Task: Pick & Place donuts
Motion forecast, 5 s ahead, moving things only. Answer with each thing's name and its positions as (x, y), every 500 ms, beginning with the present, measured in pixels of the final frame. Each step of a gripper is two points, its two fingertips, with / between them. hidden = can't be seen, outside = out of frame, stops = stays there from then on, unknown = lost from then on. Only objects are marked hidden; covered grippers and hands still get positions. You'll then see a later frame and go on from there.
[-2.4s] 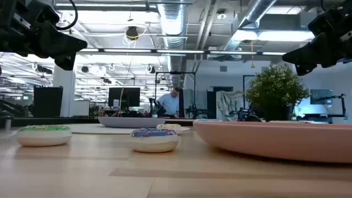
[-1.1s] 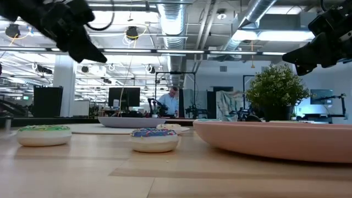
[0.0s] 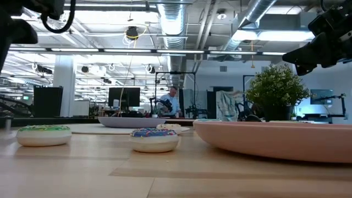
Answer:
pale-iced sprinkled donut: hidden hidden hidden hidden hidden hidden hidden hidden hidden (116, 62) (131, 90)
robot's left gripper: outside outside outside outside outside outside outside outside outside (109, 73)/(105, 69) (137, 95)/(136, 95)

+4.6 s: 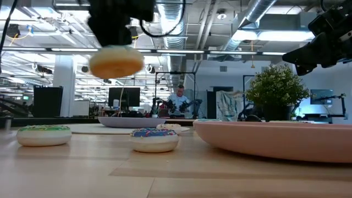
pale-iced sprinkled donut: (116, 62) (135, 97) (126, 107) (117, 117) (114, 118) stops
robot's left gripper: (124, 75)/(123, 72) (135, 102)/(135, 102) (121, 112)/(122, 113) (115, 119)/(116, 120) (112, 119)/(113, 121) (112, 118)/(113, 121) (112, 118)/(114, 120) (116, 103)/(118, 104) (127, 58)/(130, 58) (126, 59)/(126, 58) (117, 79)/(115, 75)

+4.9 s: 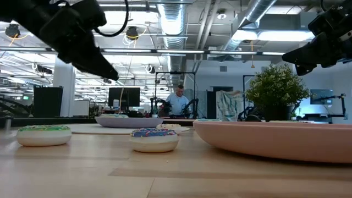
robot's left gripper: (119, 79)/(118, 75) (113, 72)/(111, 67) (112, 76)/(109, 74) (118, 73)/(113, 69) (120, 68)/(117, 65) (131, 67)/(125, 62) (131, 77)/(126, 74) (108, 62)/(103, 56) (104, 63)/(99, 57) stops
robot's right gripper: (283, 60)/(283, 60) (283, 59)/(283, 59) (281, 42)/(281, 42) (258, 49)/(258, 49) (232, 68)/(232, 68) (238, 88)/(238, 88) (253, 101)/(257, 102) (252, 118)/(262, 118) (248, 125)/(260, 125) (251, 127)/(263, 127) (251, 137)/(263, 136)

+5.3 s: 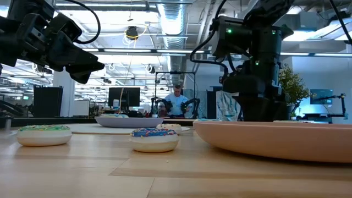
dark-iced sprinkled donut: hidden (259, 111) (285, 104) (304, 113) (307, 135) (303, 135) stops
robot's left gripper: (104, 65)/(98, 59) (104, 65)/(98, 59) (104, 65)/(98, 59) (103, 64)/(97, 58) (103, 64)/(97, 58) (102, 66)/(96, 60) (103, 68)/(98, 62) (110, 71)/(107, 66) (118, 63)/(116, 60) (126, 58)/(125, 55) (132, 68)/(131, 68)
robot's right gripper: (252, 135)/(262, 134) (252, 130)/(260, 130) (265, 98)/(274, 104) (304, 132)/(315, 135) (295, 134)/(311, 138) (282, 81)/(292, 94) (281, 68)/(281, 74) (276, 86)/(276, 86) (254, 65)/(254, 65) (251, 68)/(251, 68) (254, 77)/(254, 77)

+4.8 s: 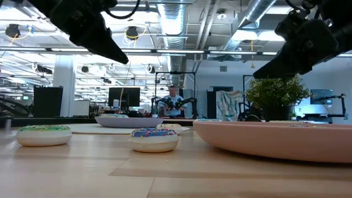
pink-iced sprinkled donut: (169, 130) (169, 130) (169, 130) (169, 130) (169, 130) (169, 130) (169, 130) (184, 112) (202, 90) (238, 83) (255, 116)
robot's left gripper: (129, 62)/(128, 60) (149, 71)/(149, 73) (163, 76)/(163, 78) (164, 93)/(166, 92) (168, 104)/(172, 108) (171, 128)/(175, 136) (171, 129)/(175, 135) (171, 130)/(174, 135) (186, 113)/(192, 115) (235, 81)/(247, 78) (252, 122)/(264, 128)

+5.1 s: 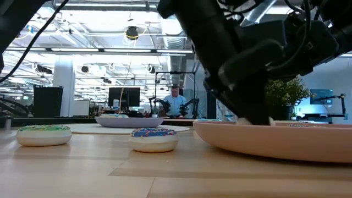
pink-iced sprinkled donut: (256, 124) hidden (253, 133) stops
robot's left gripper: (252, 126)/(265, 133) (249, 129)/(265, 136) (250, 106)/(264, 110) (190, 103)/(187, 104) (127, 86)/(125, 81) (104, 94)/(103, 93) (106, 93)/(96, 90) (100, 98)/(89, 93) stops
robot's right gripper: (255, 79)/(255, 79) (255, 79)/(255, 79) (255, 80)/(255, 80) (255, 79)/(255, 79) (251, 71)/(251, 71) (229, 44)/(230, 47) (197, 73)/(206, 75) (209, 107)/(219, 108) (207, 117)/(218, 118) (209, 119)/(219, 119) (209, 125)/(220, 124)

